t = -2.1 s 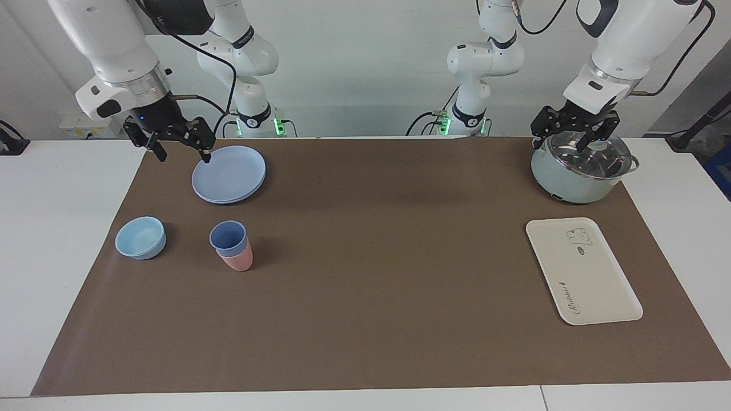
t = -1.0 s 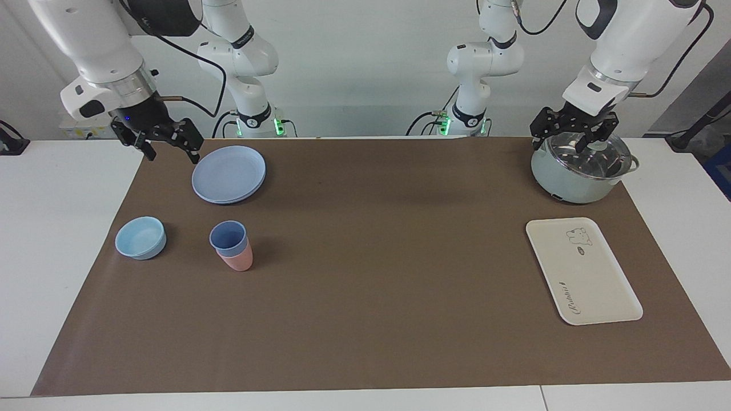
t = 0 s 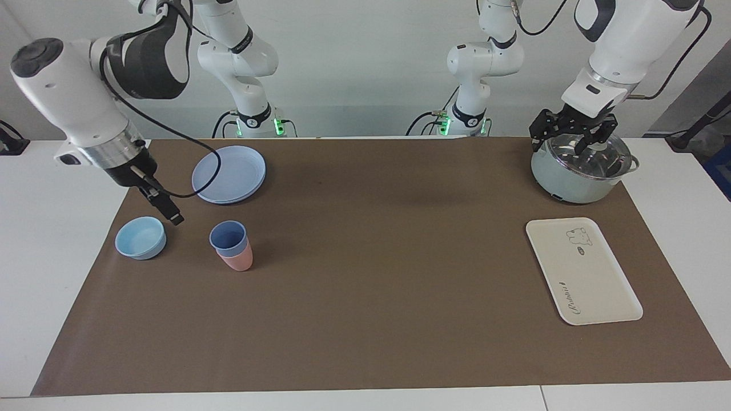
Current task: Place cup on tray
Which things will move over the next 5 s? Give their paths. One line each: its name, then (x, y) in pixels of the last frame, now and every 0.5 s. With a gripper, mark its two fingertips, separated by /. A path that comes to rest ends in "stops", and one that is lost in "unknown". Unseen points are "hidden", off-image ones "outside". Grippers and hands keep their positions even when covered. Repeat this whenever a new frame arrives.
blue cup: (231, 242) (231, 242) (231, 242) (231, 242) (236, 237) (255, 220) (291, 199) (327, 177) (351, 169) (362, 172) (367, 172)
pink cup: (234, 251) (234, 251) (234, 251) (235, 251) (240, 247) (262, 231) (295, 211) (329, 191) (350, 184) (361, 185) (365, 185)
robot's left gripper: (536, 149)/(576, 151) (536, 149)/(575, 151) (536, 148)/(575, 151) (535, 149)/(575, 151) (535, 149)/(574, 151) (533, 150)/(573, 152) (468, 159)/(504, 155) (412, 166)/(441, 162) (390, 146)/(417, 144) (389, 167)/(415, 162) (376, 167)/(402, 163)
robot's right gripper: (168, 219)/(178, 243) (188, 241)/(191, 268) (211, 251)/(215, 278) (228, 247)/(231, 273) (242, 242)/(245, 263) (259, 228)/(261, 250) (307, 205)/(309, 229) (334, 177)/(337, 200) (351, 181)/(355, 203) (358, 180)/(362, 202) (359, 180)/(363, 202)

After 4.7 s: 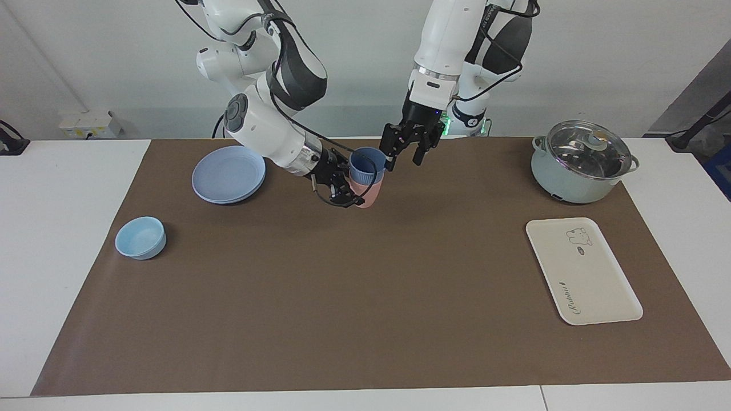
blue cup: (367, 172) (368, 172) (372, 170) (401, 150) (495, 180) (573, 228) (583, 250) stops
pink cup: (365, 185) (365, 186) (365, 186) (365, 186) (323, 197) (262, 219) (238, 234) (228, 241) stops
robot's left gripper: (389, 169)/(415, 164) (377, 171)/(396, 168) (384, 165)/(386, 164) (423, 141)/(425, 141) (536, 182)/(537, 182) (597, 223)/(599, 222) (596, 251)/(598, 251) (588, 236)/(616, 235) (545, 182)/(584, 185) (514, 165)/(551, 167) (533, 138)/(574, 140)
robot's right gripper: (358, 180)/(363, 202) (359, 180)/(363, 202) (358, 182)/(362, 203) (358, 182)/(362, 203) (329, 192)/(331, 215) (260, 216)/(259, 238) (232, 234)/(230, 255) (231, 238)/(229, 259) (227, 240)/(221, 266) (200, 232)/(199, 256) (178, 203)/(198, 218)

